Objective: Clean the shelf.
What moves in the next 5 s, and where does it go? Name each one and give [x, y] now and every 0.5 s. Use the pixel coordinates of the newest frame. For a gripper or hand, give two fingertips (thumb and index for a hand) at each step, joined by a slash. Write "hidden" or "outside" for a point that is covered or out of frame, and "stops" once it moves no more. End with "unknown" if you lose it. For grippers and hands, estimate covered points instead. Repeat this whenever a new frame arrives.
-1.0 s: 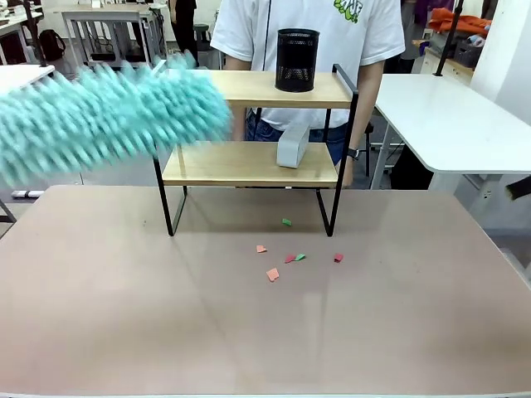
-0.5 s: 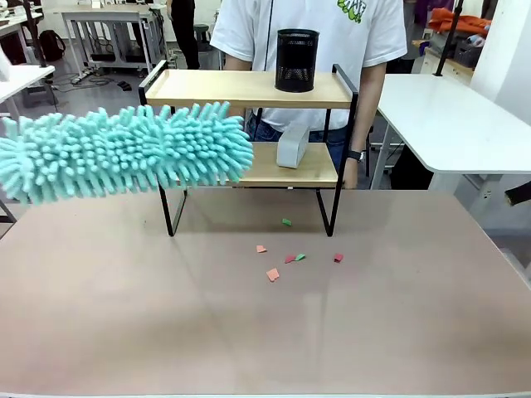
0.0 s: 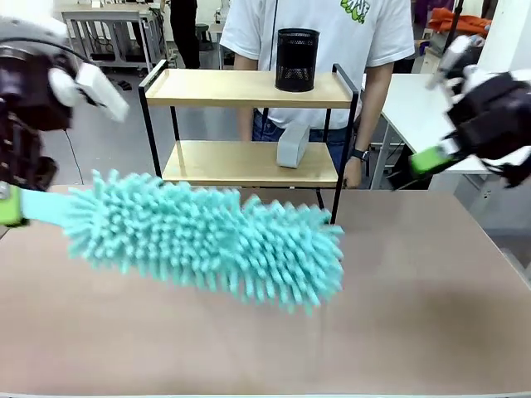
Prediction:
turquoise microfiber duster: [187, 236] [197, 250] [209, 258] [227, 247] [244, 235] [245, 238] [246, 240] [247, 243] [249, 244] [308, 207] [433, 111]
robot's left gripper: [3, 228]/[13, 231] [24, 235]/[34, 237] [51, 230]/[59, 232] [86, 222]/[93, 224] [99, 218]/[105, 221] [103, 217]/[109, 220] [104, 220]/[109, 223] [91, 206]/[121, 225] [84, 198]/[122, 223] [37, 155]/[77, 185] outside
robot's right gripper: [388, 188]/[409, 166] [330, 228]/[337, 209] [320, 251]/[317, 233] [315, 259]/[313, 242] [307, 270]/[305, 254] [304, 278]/[304, 278] [306, 280]/[306, 278] [306, 281]/[306, 279] [306, 281]/[306, 280] [336, 269]/[337, 267] outside

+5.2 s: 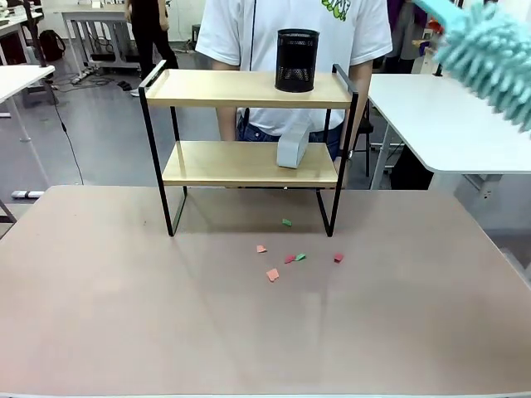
turquoise microfiber duster: [496, 60] [497, 114] [479, 178] [479, 176] [479, 171] [475, 163] [448, 129] [372, 28] [320, 16] [312, 15] [312, 15]
hand on the right: outside [339, 176]/[341, 187] [441, 132]/[426, 147] [434, 129]/[420, 139] [433, 125]/[418, 135] [430, 120]/[416, 130] [405, 103]/[394, 112] [350, 66]/[344, 76] [320, 56]/[310, 61] [313, 55]/[303, 61] [313, 55]/[303, 61]
robot's left gripper: outside [57, 85]/[76, 123] [29, 83]/[52, 122] stops
robot's right gripper: outside outside [496, 203]/[500, 196] [497, 202]/[501, 195] [496, 215]/[514, 181] [497, 214]/[518, 177] [508, 199]/outside outside [400, 153]/[420, 98] [402, 148]/[423, 93] [403, 147]/[424, 92]

